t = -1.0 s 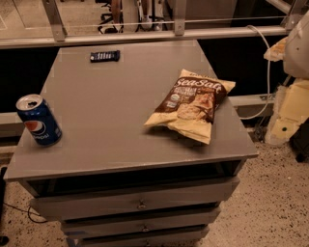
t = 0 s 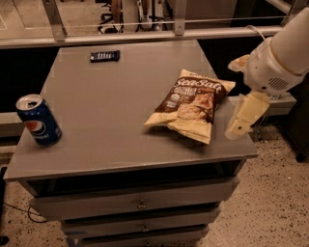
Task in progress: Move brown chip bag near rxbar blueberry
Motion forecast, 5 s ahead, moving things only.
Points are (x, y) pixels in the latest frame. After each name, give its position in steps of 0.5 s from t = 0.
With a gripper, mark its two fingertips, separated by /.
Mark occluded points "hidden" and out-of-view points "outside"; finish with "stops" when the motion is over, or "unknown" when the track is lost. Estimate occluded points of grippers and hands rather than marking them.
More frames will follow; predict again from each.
brown chip bag: (191, 105) (189, 105) (187, 105) (183, 101) (181, 96) (179, 87) (177, 76) (172, 68) (161, 50) (152, 47) (144, 43)
robot gripper with yellow fingers: (230, 137)/(229, 67) (211, 134)/(213, 77) (192, 131)/(196, 87) (183, 122)/(188, 95) (179, 105)/(180, 97) (175, 89)/(177, 81) (175, 74)/(177, 66) (171, 66)/(172, 58) (160, 46)/(161, 38) (151, 41)/(152, 33) (143, 35)/(144, 28)

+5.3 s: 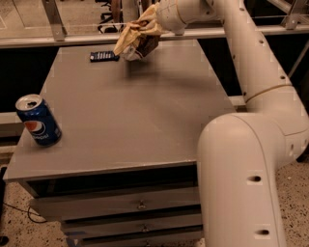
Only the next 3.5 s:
brown chip bag: (138, 41) (138, 43) (137, 46) (137, 50) (136, 56) stops
robot gripper with yellow fingers: (138, 31)/(139, 25) (137, 35)/(138, 28) (137, 38)/(137, 31) (139, 46)/(137, 28) (147, 64)/(137, 13) (165, 62)/(162, 8) (183, 61)/(187, 3) (195, 60)/(203, 0)

